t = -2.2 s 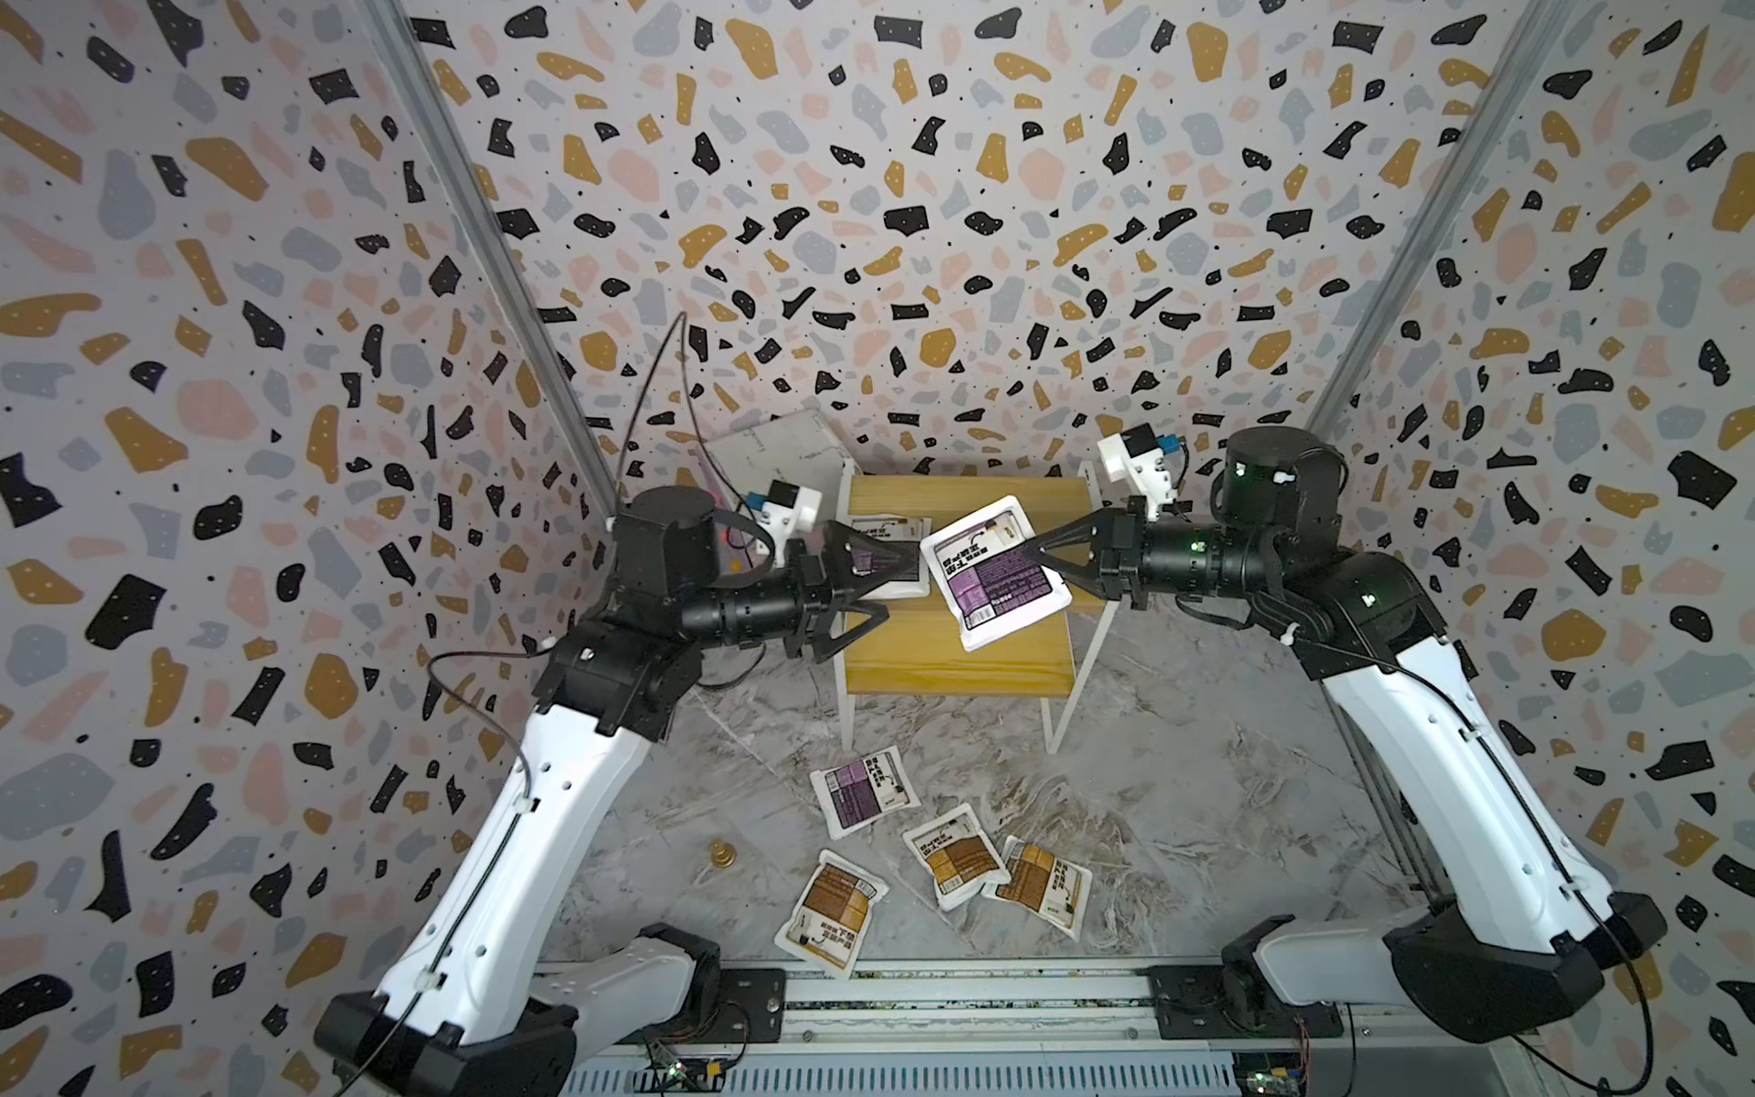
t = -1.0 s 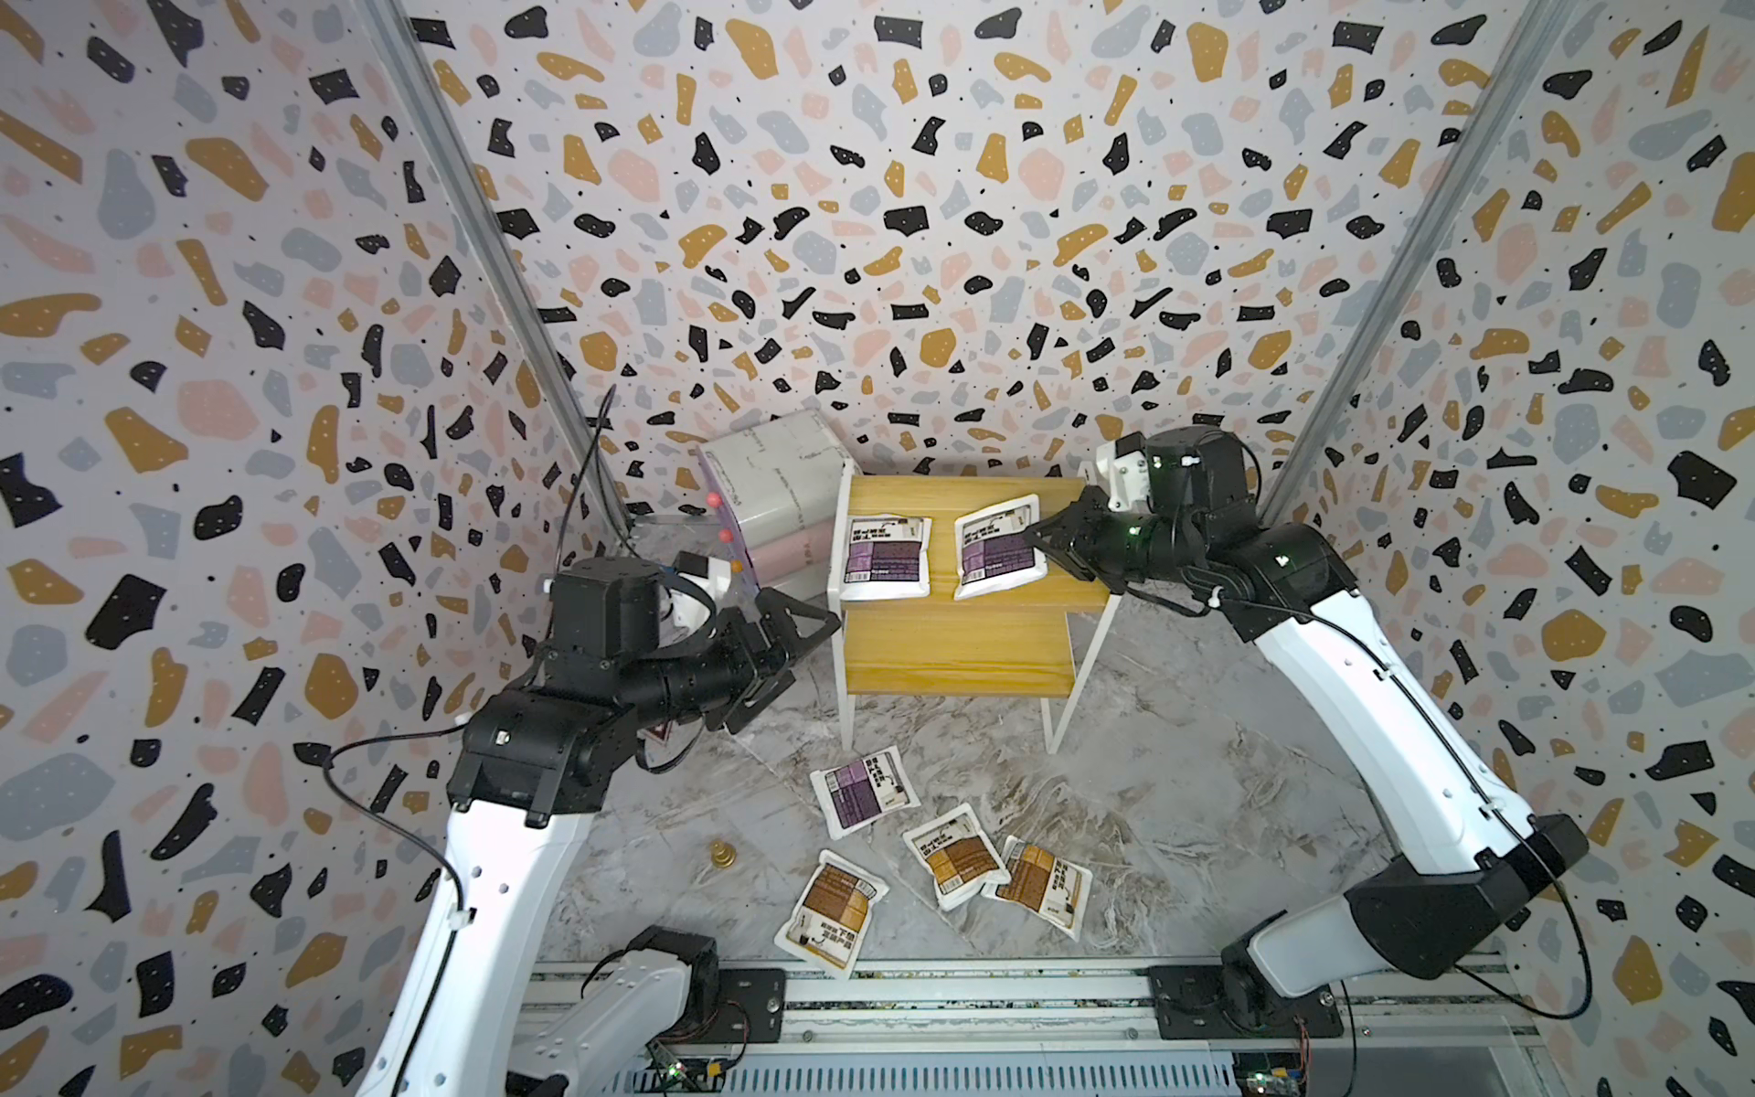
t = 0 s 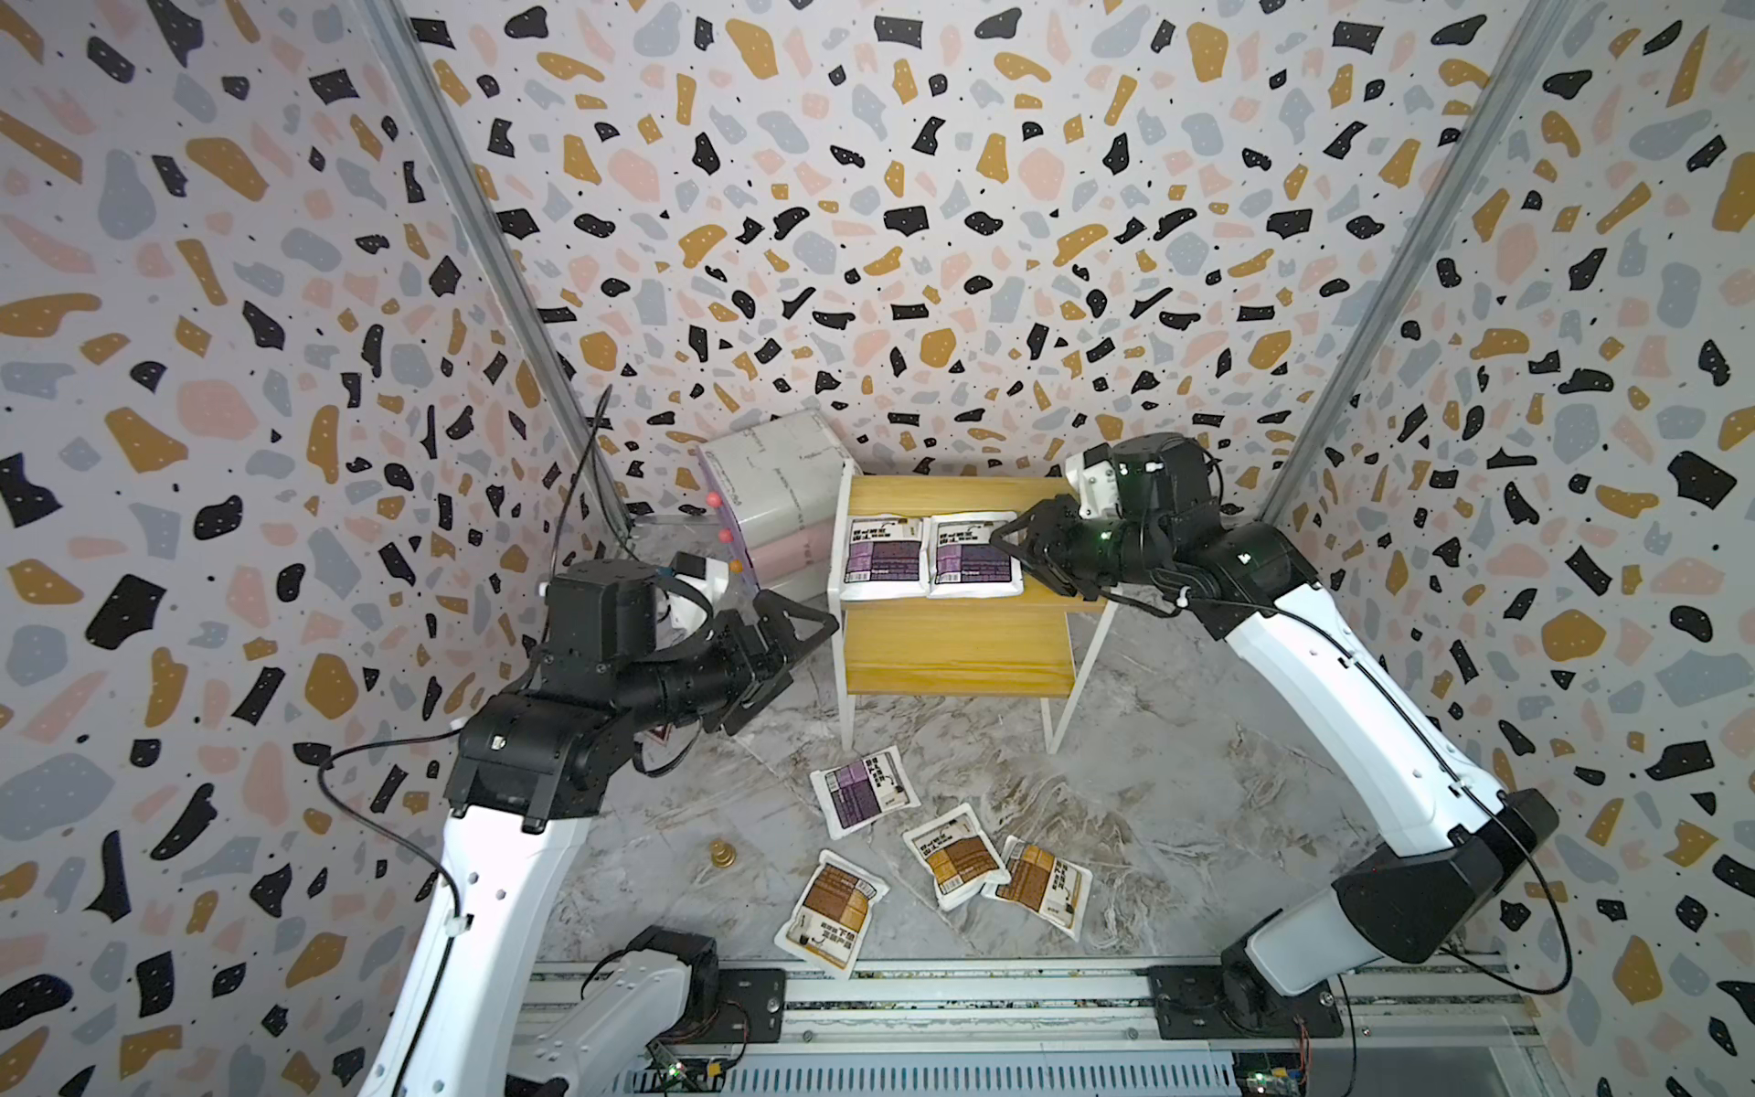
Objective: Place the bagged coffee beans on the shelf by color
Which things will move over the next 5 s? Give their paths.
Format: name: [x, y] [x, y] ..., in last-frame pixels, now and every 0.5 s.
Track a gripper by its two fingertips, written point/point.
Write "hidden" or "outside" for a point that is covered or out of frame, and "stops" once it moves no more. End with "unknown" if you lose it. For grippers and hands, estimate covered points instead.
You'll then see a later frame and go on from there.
purple coffee bag: [864, 793] [864, 793] [864, 793] [864, 793] [864, 793] [864, 793] [866, 792] [875, 787] [877, 780] [868, 776] [869, 748]
left gripper: [839, 623]/[793, 677] [835, 672]/[783, 729] [831, 722]/[774, 781] [831, 759]/[770, 817] [834, 779]/[778, 824] [834, 789]/[798, 819] [837, 787]/[812, 815] [840, 785]/[825, 801] [840, 775]/[834, 783] [836, 759]/[830, 767] [840, 730]/[836, 738]
right gripper: [993, 532]/[1015, 557] [1026, 595]/[1042, 616] [1060, 659]/[1070, 675] [1085, 738]/[1091, 752] [1079, 791]/[1085, 805] [1072, 787]/[1080, 801] [1069, 787]/[1077, 801] [1068, 785]/[1076, 799] [1065, 777]/[1075, 795] [1064, 757]/[1080, 793] [1059, 732]/[1073, 788]

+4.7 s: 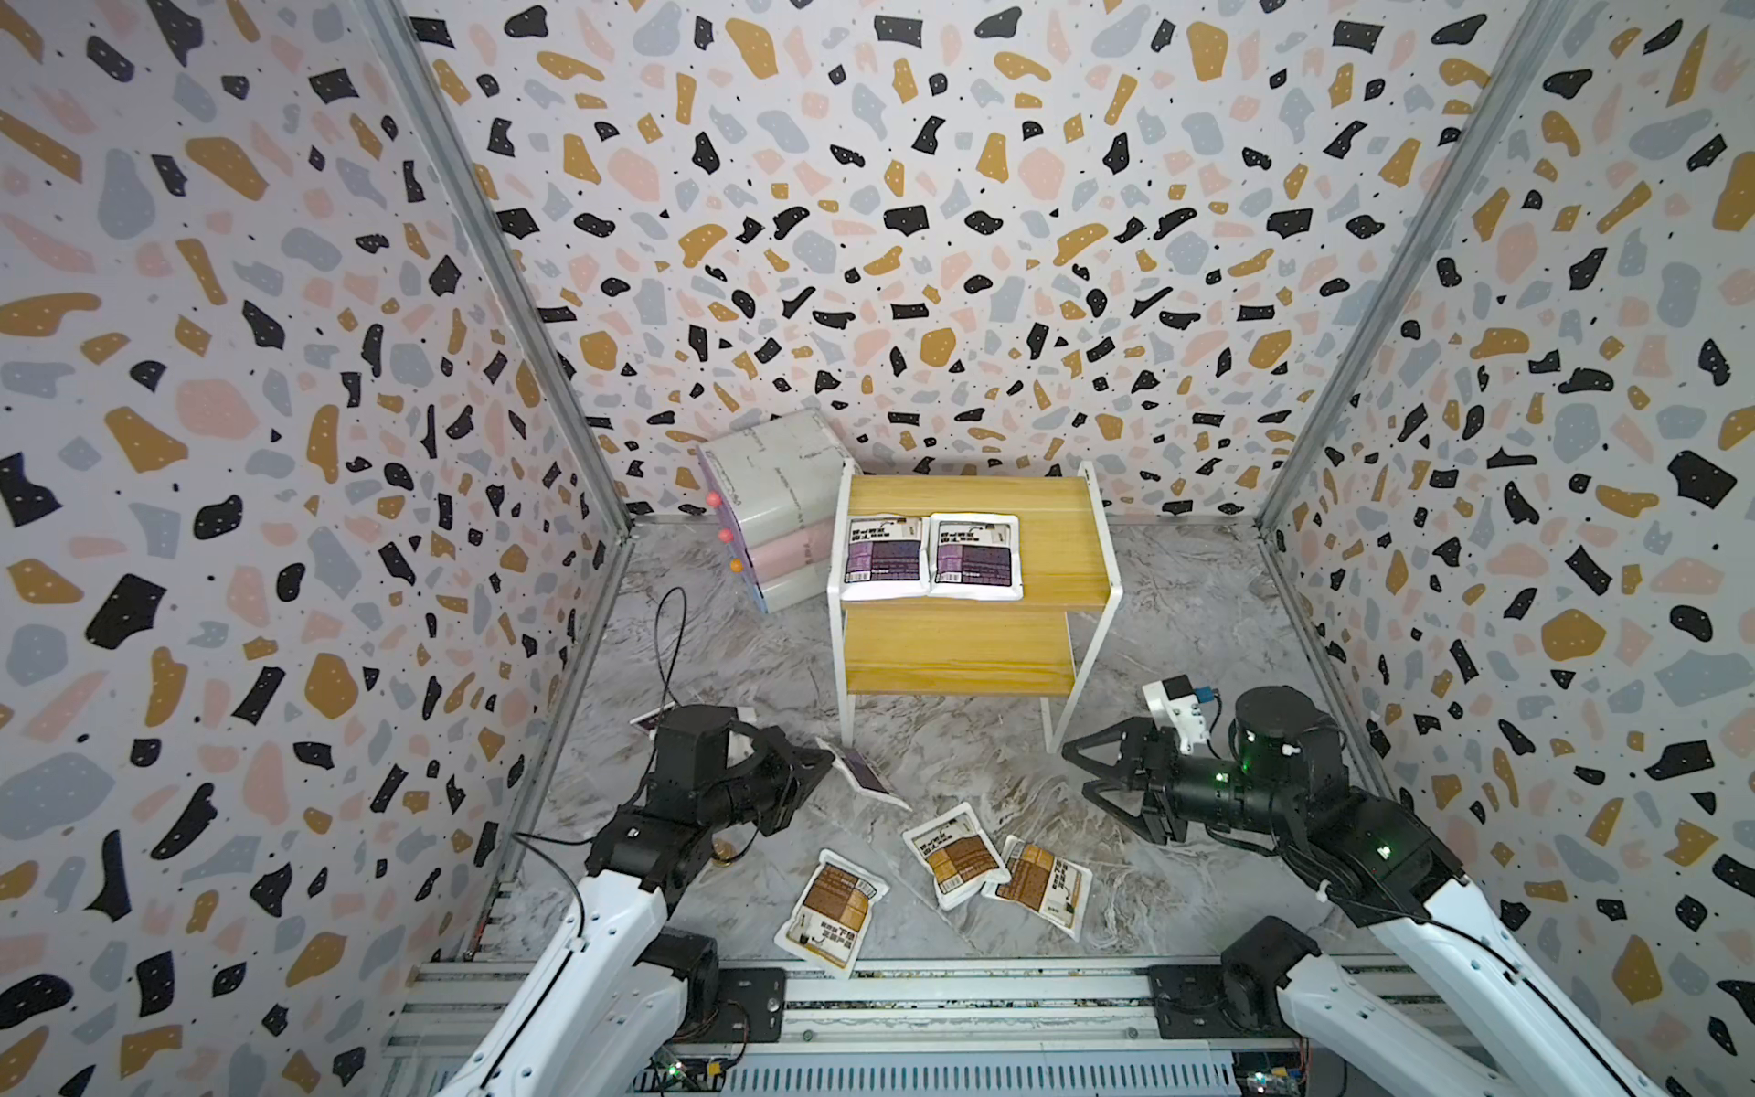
purple coffee bag: [864, 776] [872, 730] [875, 708] [878, 686] [877, 666] [870, 653] [878, 651] [912, 658] [1009, 601] [1065, 574] [1075, 562]
left gripper: [834, 754]/[828, 762] [845, 713]/[842, 721] [850, 689]/[845, 697] [854, 663]/[848, 671] [850, 653]/[846, 662] [837, 666]/[836, 677] [824, 678]/[826, 690] [810, 683]/[812, 699] [872, 683]/[872, 698] [879, 695]/[878, 711] [872, 701]/[871, 718]
right gripper: [1064, 749]/[1083, 793] [1056, 721]/[1067, 784] [989, 705]/[999, 769] [921, 688]/[931, 753] [885, 671]/[894, 729] [895, 659]/[900, 697] [902, 669]/[906, 689] [934, 676]/[940, 687] [1034, 612]/[1038, 626] [1087, 581]/[1091, 595] [1098, 561]/[1104, 571]

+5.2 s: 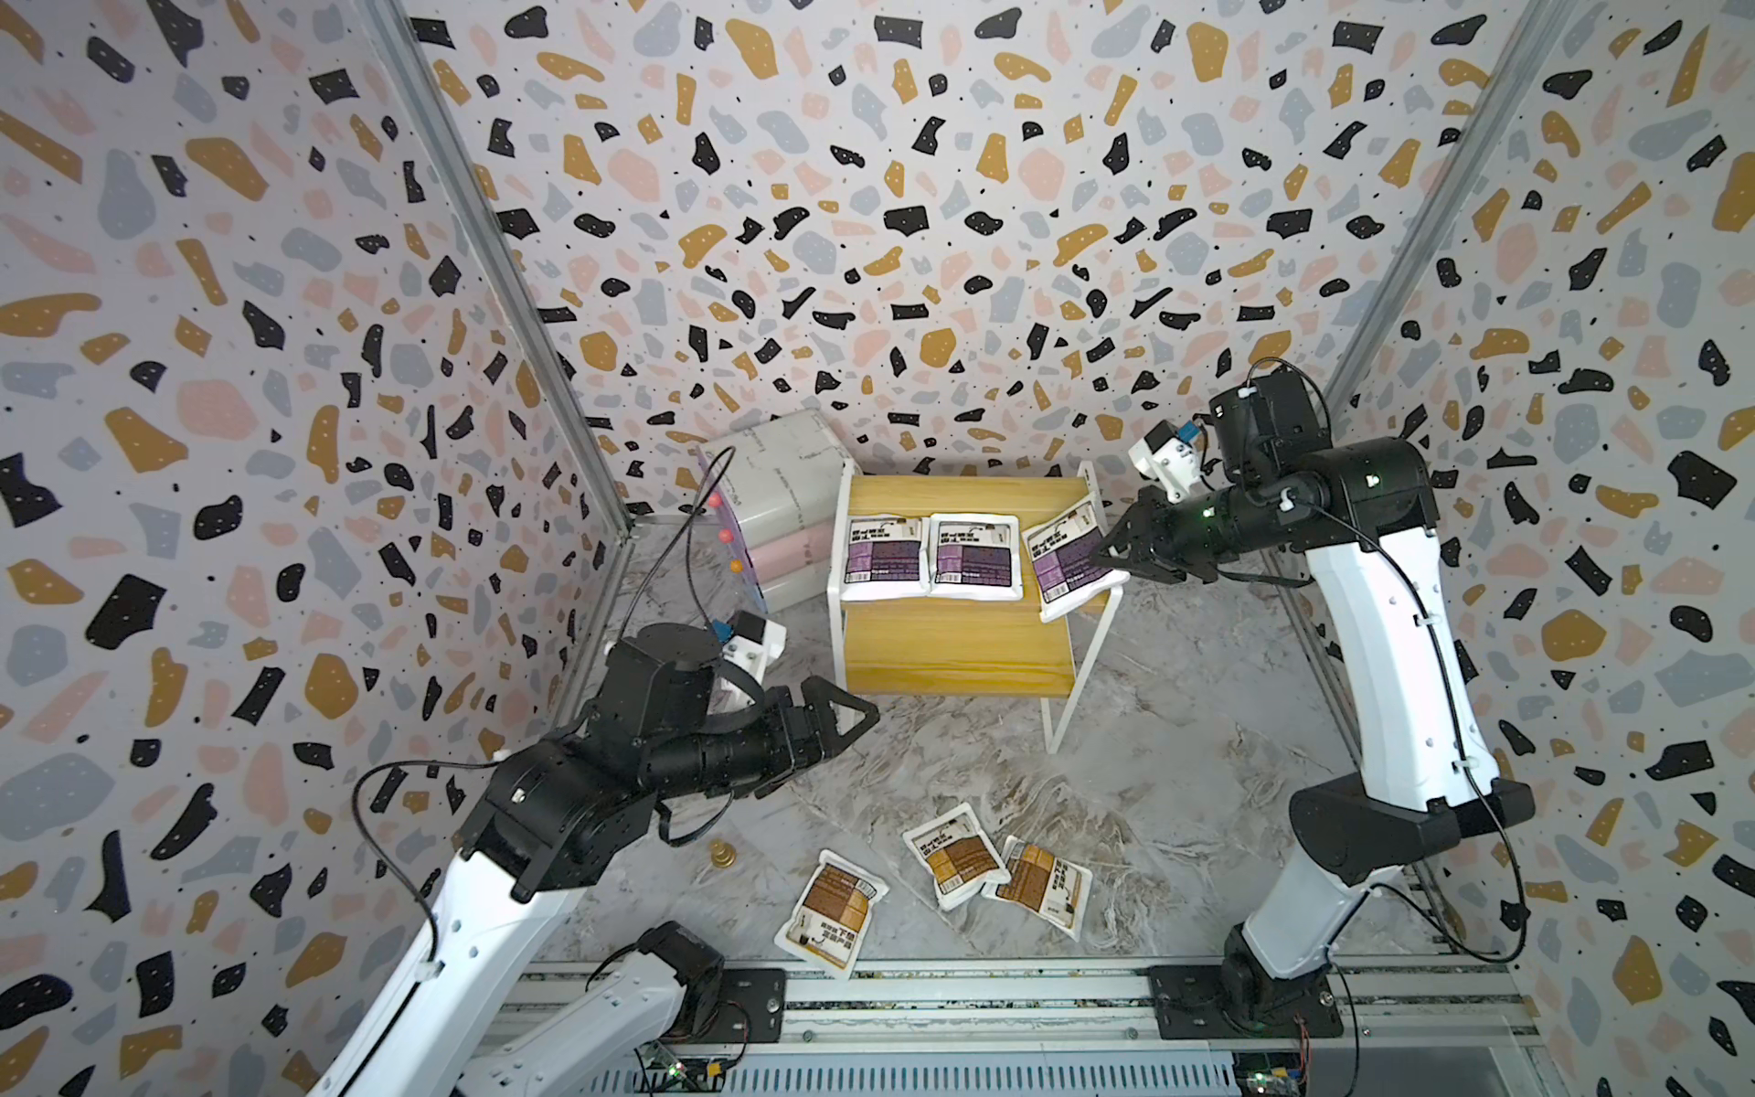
right gripper: [1100, 548]/[1105, 559] [1101, 539]/[1107, 552] [1100, 529]/[1108, 546] [1091, 521]/[1108, 548] [1083, 522]/[1106, 551] [1078, 523]/[1104, 551] [1075, 524]/[1102, 551] [1071, 524]/[1101, 551] [1090, 518]/[1106, 537] [1073, 512]/[1096, 532] [1054, 504]/[1079, 524]

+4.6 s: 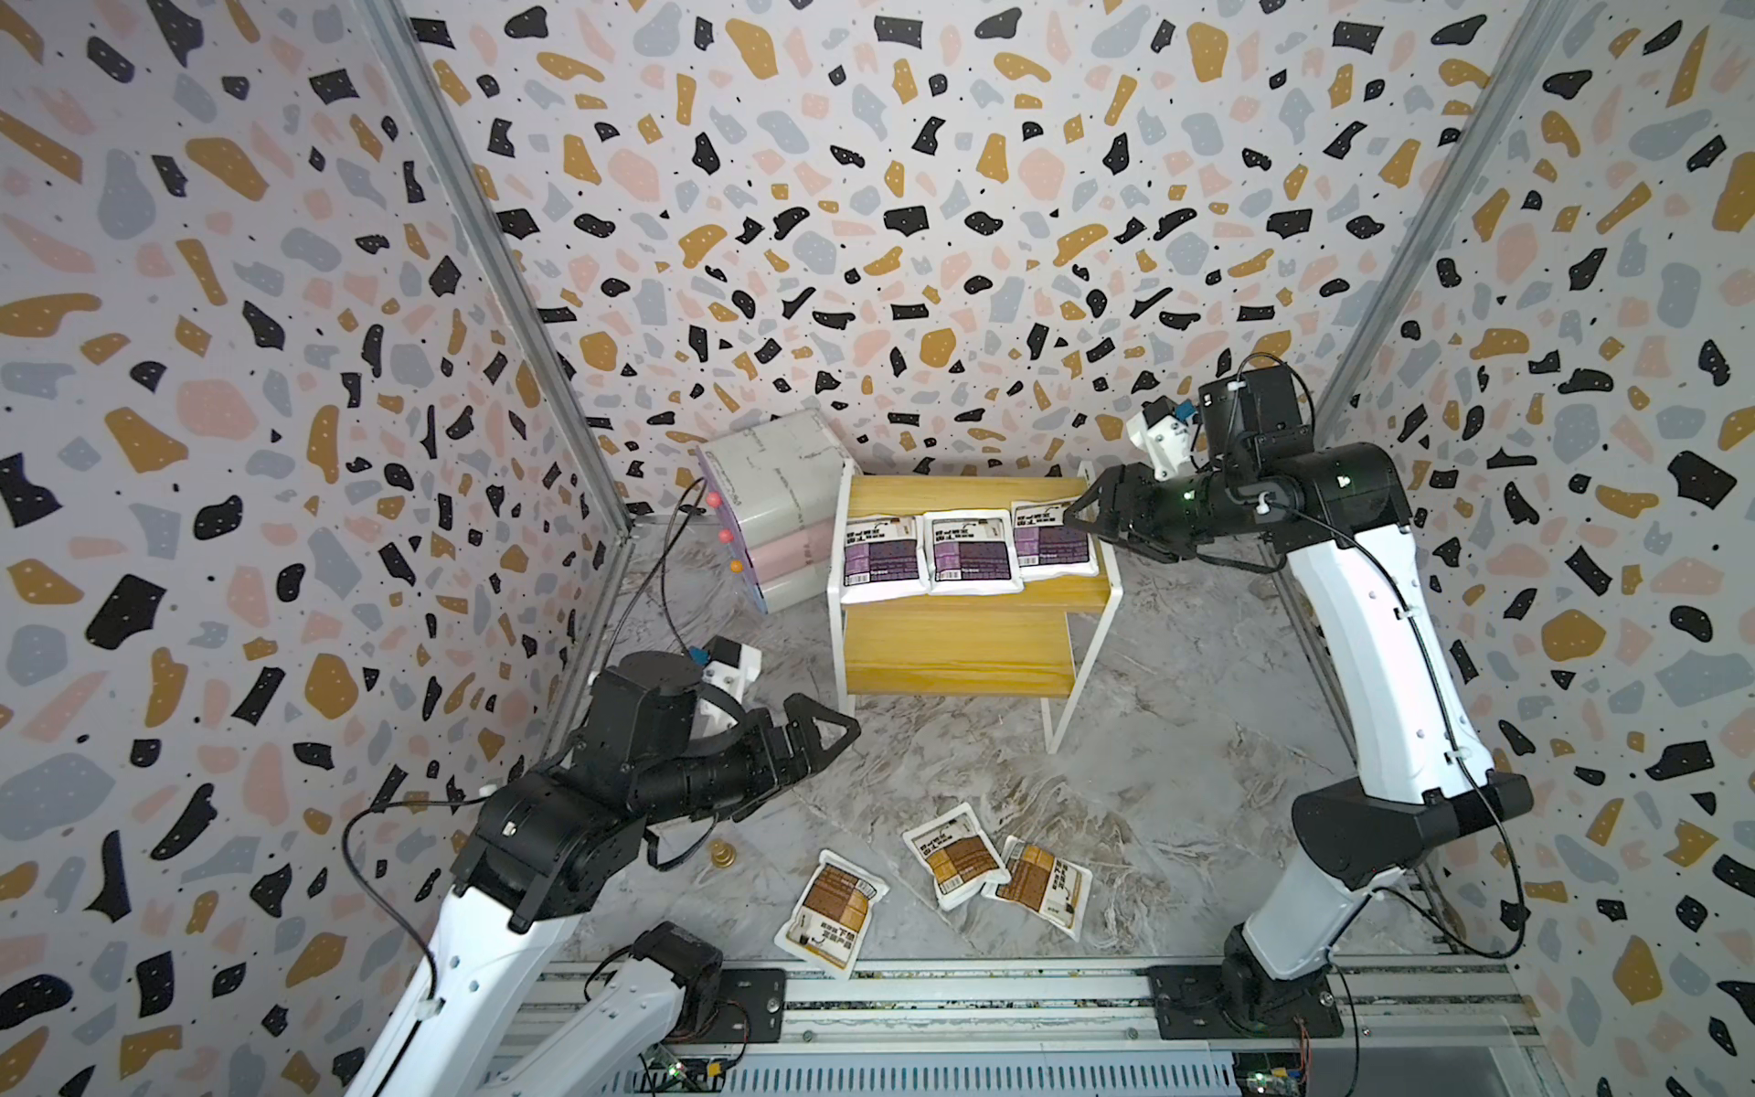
left gripper: [858, 721]/[856, 735] [858, 724]/[856, 738] [853, 727]/[850, 740] [857, 758]/[845, 778] [875, 826]/[839, 862] [909, 847]/[869, 890] [929, 846]/[894, 886] [947, 845]/[919, 880] [952, 844]/[941, 857] [951, 840]/[941, 853] [951, 832]/[926, 856]
right gripper: [1064, 510]/[1091, 532] [1050, 502]/[1075, 521] [1058, 492]/[1078, 511] [1117, 623]/[1131, 641] [1117, 829]/[1142, 852] [1098, 856]/[1133, 881] [1084, 848]/[1120, 873] [1072, 842]/[1108, 867] [1072, 842]/[1108, 867] [1071, 839]/[1106, 863] [1058, 823]/[1090, 845]

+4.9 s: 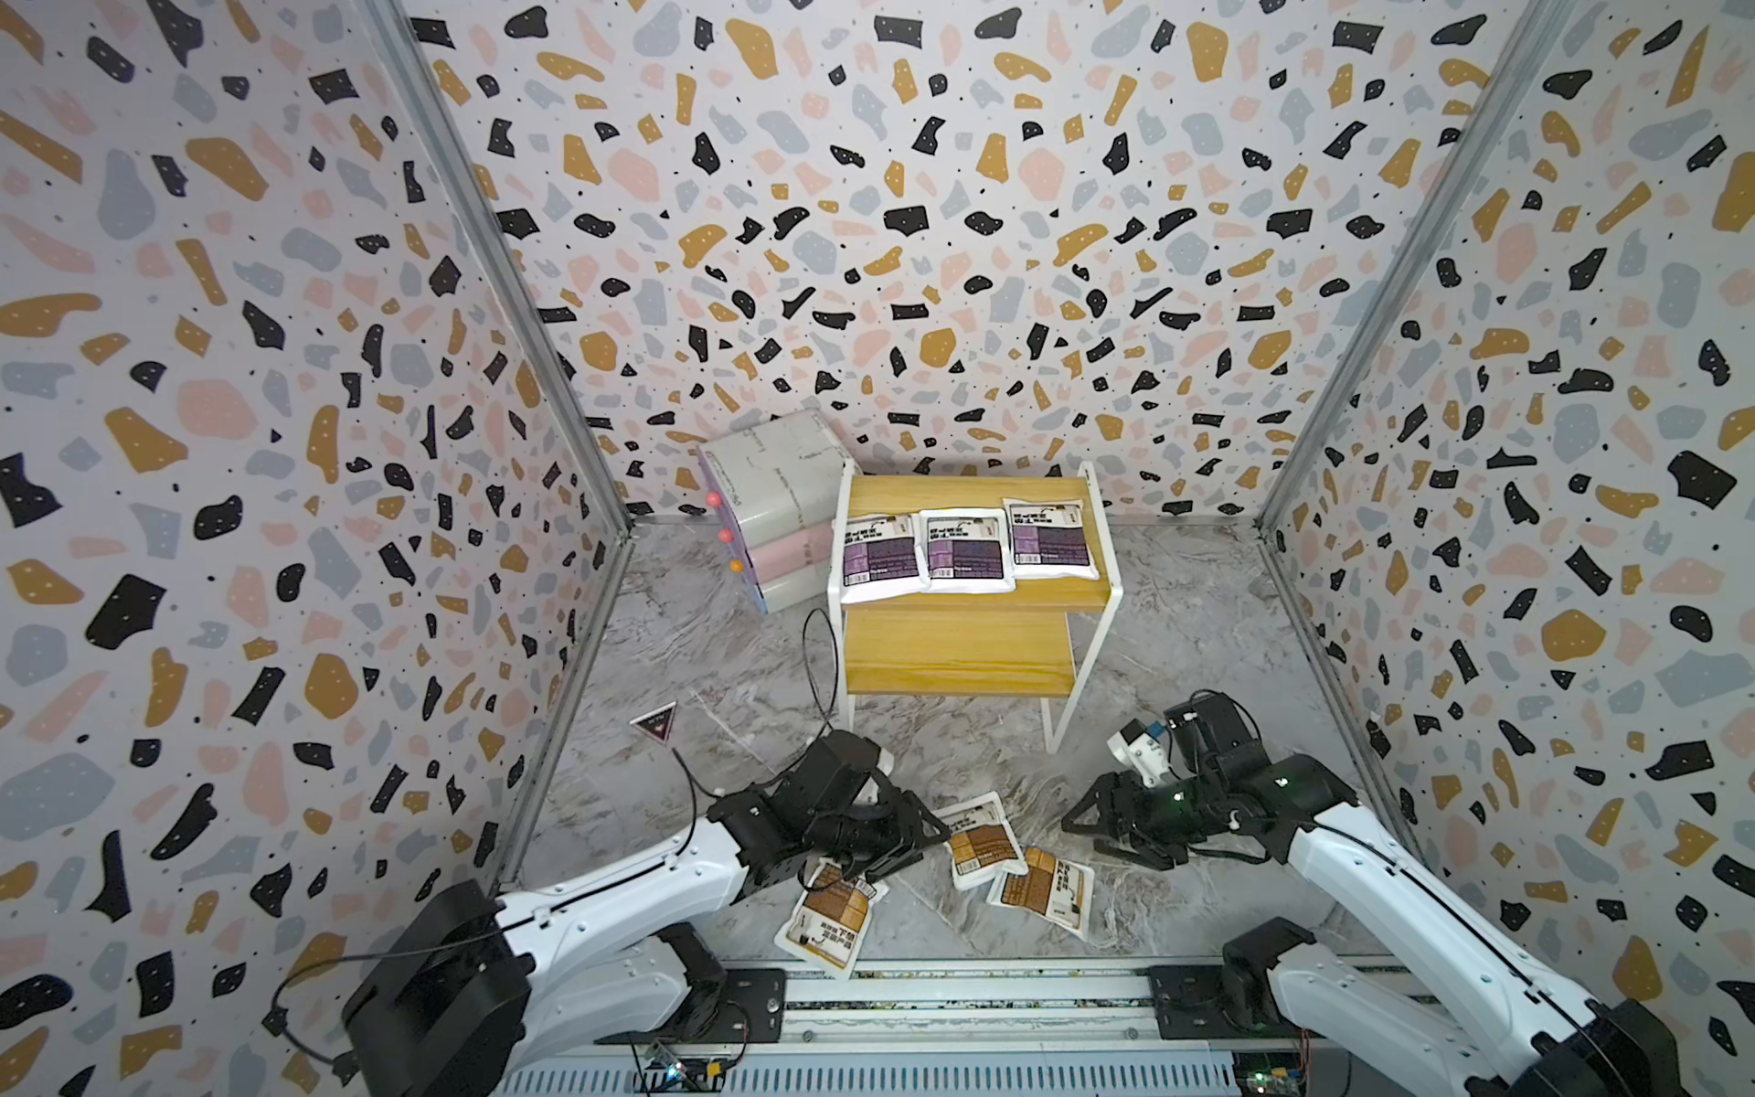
orange coffee bag: [979, 839] [979, 839] [979, 839] [975, 839] [971, 839] [947, 827] [921, 815] [916, 794] [924, 777] [901, 759] [895, 750]
left gripper: [949, 831]/[924, 856] [958, 834]/[933, 858] [967, 836]/[943, 861] [967, 833]/[950, 851] [965, 829]/[957, 840] [940, 812]/[933, 823] [913, 795]/[908, 806] [900, 780]/[897, 791] [897, 784]/[886, 805] [899, 759]/[886, 785] [898, 745]/[886, 769]
right gripper: [1061, 823]/[1094, 845] [1044, 825]/[1072, 845] [1027, 828]/[1049, 845] [1022, 821]/[1046, 837] [1018, 812]/[1045, 829] [976, 810]/[993, 828] [932, 809]/[938, 828] [924, 799]/[927, 813] [929, 785]/[932, 796] [904, 765]/[907, 776] [905, 758]/[913, 774]

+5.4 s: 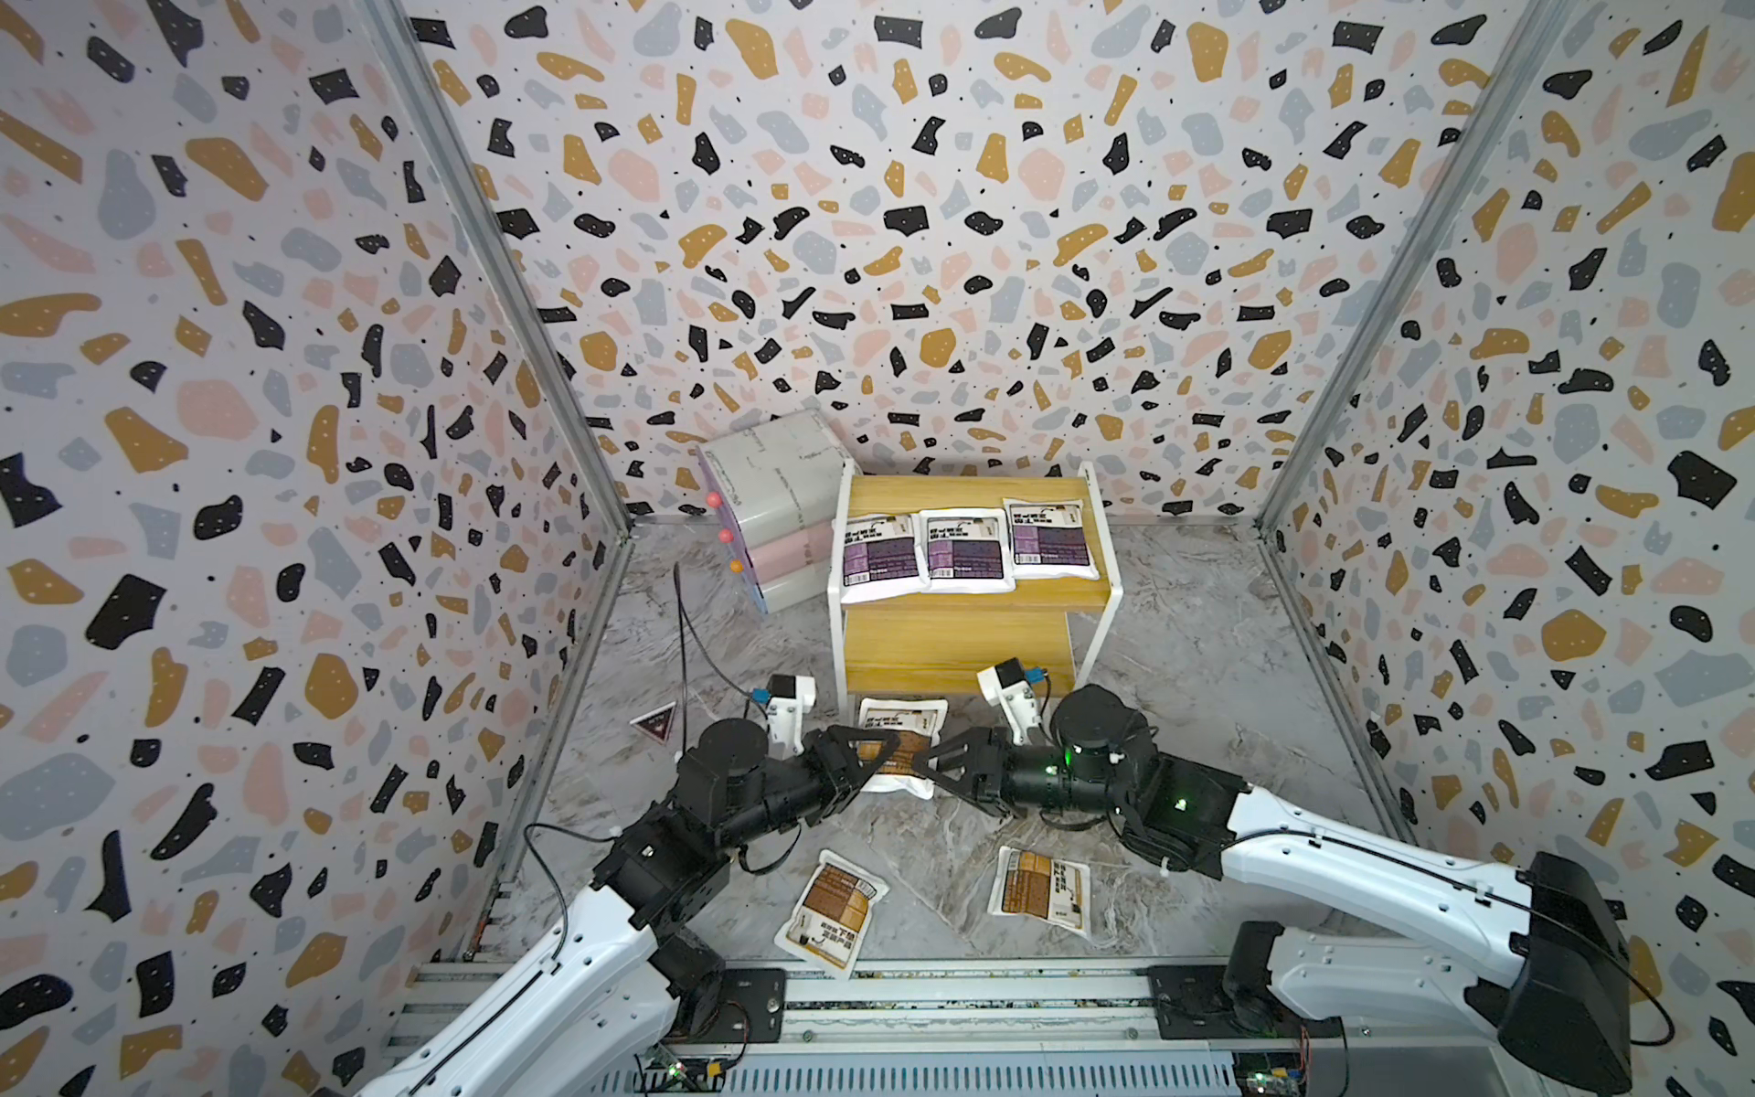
orange coffee bag: [897, 746] [894, 738] [891, 740] [895, 715] [900, 690] [895, 669] [883, 660] stops
left gripper: [897, 738]/[886, 757] [891, 724]/[880, 749] [880, 716]/[869, 740] [864, 739]/[853, 764] [849, 762]/[838, 787] [839, 779]/[828, 804] [836, 783]/[825, 809] [830, 781]/[817, 811] [823, 779]/[809, 812] [803, 788]/[791, 822] [787, 795]/[776, 831]
right gripper: [916, 757]/[930, 779] [886, 757]/[916, 787] [897, 762]/[913, 782] [899, 739]/[912, 757] [901, 716]/[911, 733] [898, 691]/[907, 709] [895, 684]/[907, 705] [906, 707]/[920, 732] [916, 730]/[932, 760] [876, 726]/[893, 754] [845, 724]/[861, 749]

